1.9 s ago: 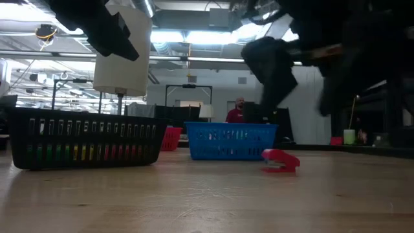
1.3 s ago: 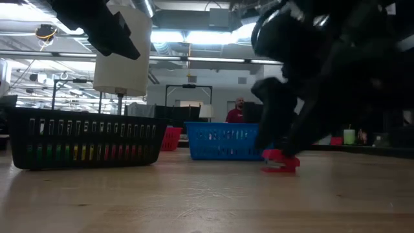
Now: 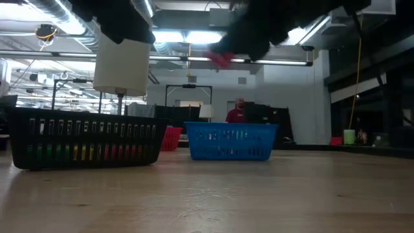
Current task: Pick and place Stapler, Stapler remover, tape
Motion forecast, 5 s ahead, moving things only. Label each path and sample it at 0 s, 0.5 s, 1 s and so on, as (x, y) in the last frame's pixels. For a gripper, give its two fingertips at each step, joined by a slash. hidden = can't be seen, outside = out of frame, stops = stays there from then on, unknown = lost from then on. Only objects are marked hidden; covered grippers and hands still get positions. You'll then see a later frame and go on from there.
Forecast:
small red stapler: (219, 58) (203, 24) (193, 4) hidden hidden (159, 5) (130, 72) (102, 139) (96, 152) stops
robot's left gripper: (154, 41)/(147, 32) (166, 32)/(162, 23) (202, 19)/(202, 8) (209, 10)/(209, 3) (207, 14)/(208, 10) (175, 31)/(175, 27) (115, 94)/(113, 91) (104, 108)/(99, 103) (107, 107)/(99, 98) (100, 77)/(84, 64) (85, 18)/outside
robot's right gripper: (215, 53)/(214, 56) (191, 5)/(191, 11) outside outside outside outside/(203, 1) (226, 9)/(223, 30) (230, 16)/(226, 36) (230, 15)/(226, 35) (303, 10)/(285, 33) outside/(327, 22)

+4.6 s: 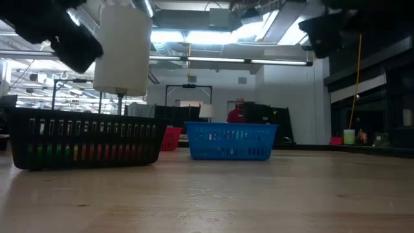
robot's left gripper: (101, 59)/(83, 42) (86, 17)/outside (95, 26)/(74, 10) (91, 36)/(73, 23) (101, 49)/(88, 40) stops
robot's right gripper: (320, 1)/(297, 27) outside/(332, 21) (384, 19)/(346, 42) (374, 40)/(343, 55) (344, 50)/(327, 61) (342, 52)/(326, 62) stops

